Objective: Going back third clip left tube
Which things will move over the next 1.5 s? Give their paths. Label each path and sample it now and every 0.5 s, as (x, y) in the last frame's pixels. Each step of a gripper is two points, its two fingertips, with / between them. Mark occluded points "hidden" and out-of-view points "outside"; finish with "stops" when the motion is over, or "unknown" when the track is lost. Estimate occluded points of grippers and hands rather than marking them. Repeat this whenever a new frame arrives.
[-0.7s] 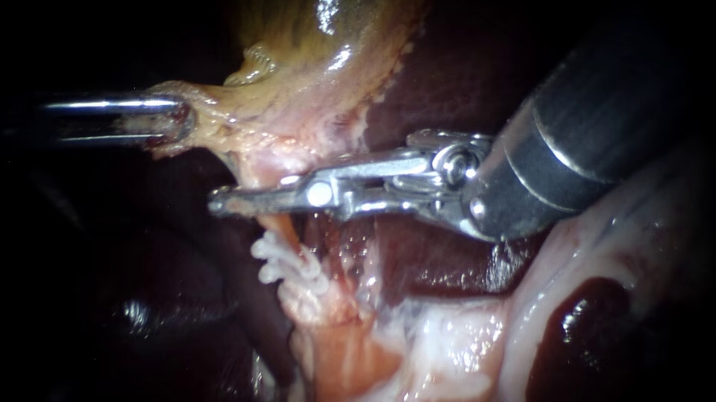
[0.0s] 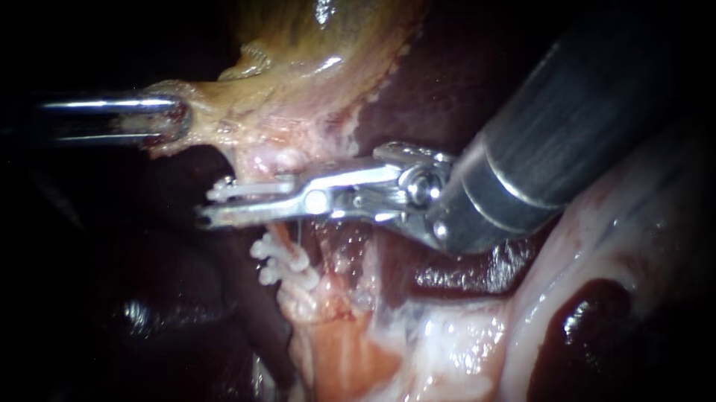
white surgical clip: (251, 188) (254, 182) (256, 182) (285, 191)
yellow-green gallbladder: (305, 76) (304, 75) (305, 75) (322, 77)
left gripper: (186, 106)/(183, 133) (183, 106)/(181, 133) (186, 107)/(184, 134) (232, 115)/(229, 139)
right gripper: (210, 203)/(200, 218) (317, 196)/(309, 258) (408, 193)/(413, 264) (428, 193)/(434, 265)

